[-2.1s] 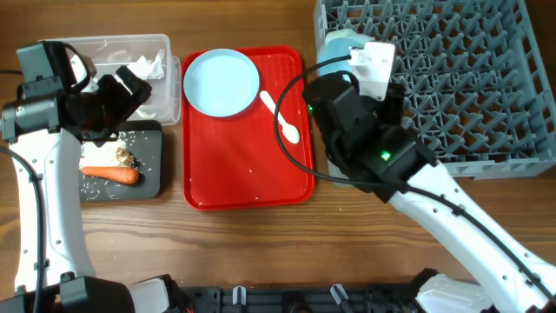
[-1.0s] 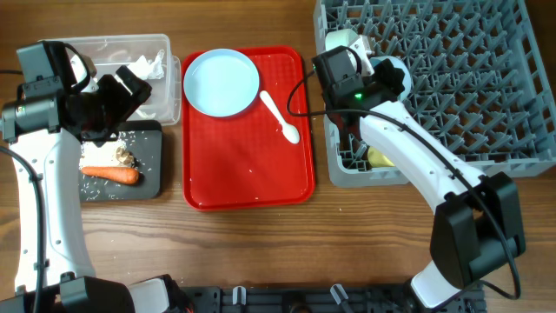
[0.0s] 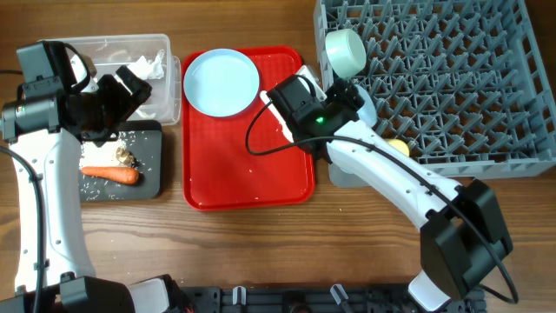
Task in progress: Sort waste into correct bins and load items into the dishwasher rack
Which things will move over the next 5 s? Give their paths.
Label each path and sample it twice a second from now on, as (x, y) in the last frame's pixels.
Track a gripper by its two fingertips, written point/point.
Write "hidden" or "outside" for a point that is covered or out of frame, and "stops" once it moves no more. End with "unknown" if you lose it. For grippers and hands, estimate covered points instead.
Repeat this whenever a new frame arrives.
light blue plate: (222, 83) (222, 83) (222, 83) (222, 83) (222, 83) (230, 102) (258, 98) (304, 34) hidden hidden (400, 50)
robot's right gripper: (333, 105)/(355, 84) (247, 122)/(281, 92) (221, 103)/(256, 90) (235, 88)/(270, 90) (238, 98)/(258, 102) (260, 108)/(269, 110) (278, 123)/(278, 123) (323, 27)/(323, 27) outside (426, 24)/(430, 23) (358, 41)/(406, 26)

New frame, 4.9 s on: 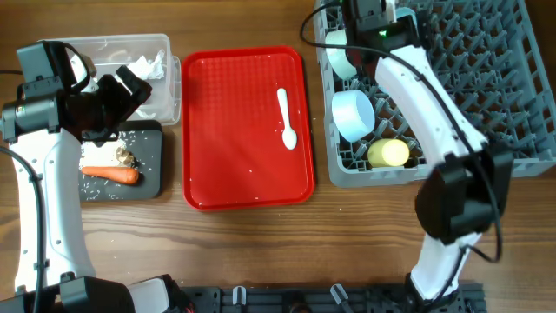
white plastic spoon: (287, 119) (287, 119) (287, 119) (287, 119) hidden hidden hidden (412, 97) hidden (409, 108) (409, 108)
robot's right gripper: (387, 37)/(431, 26) (245, 112)/(282, 94) (277, 138)/(302, 133) (286, 136)/(297, 134) (287, 122)/(299, 120) (390, 79)/(404, 82) (430, 77)/(440, 86) (401, 100)/(406, 111) (381, 81)/(399, 117) (367, 124)/(410, 120) (364, 135)/(411, 123)

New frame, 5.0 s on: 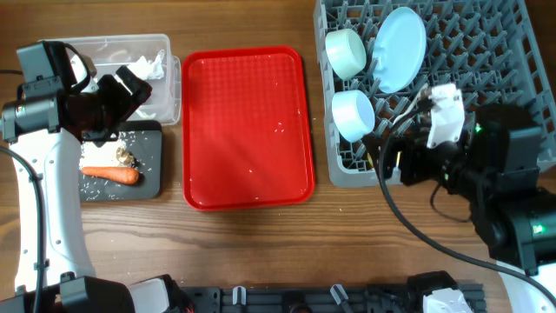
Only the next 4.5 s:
robot's left gripper: (119, 120)/(150, 88) (119, 119)/(150, 88) (119, 119)/(150, 88) (119, 119)/(150, 88) (124, 102)/(163, 80) (152, 125)/(201, 134) (148, 158)/(193, 159) (145, 166)/(188, 164) stops
robot's right gripper: (364, 135)/(411, 123) (369, 147)/(419, 129) (380, 165)/(427, 155) stops

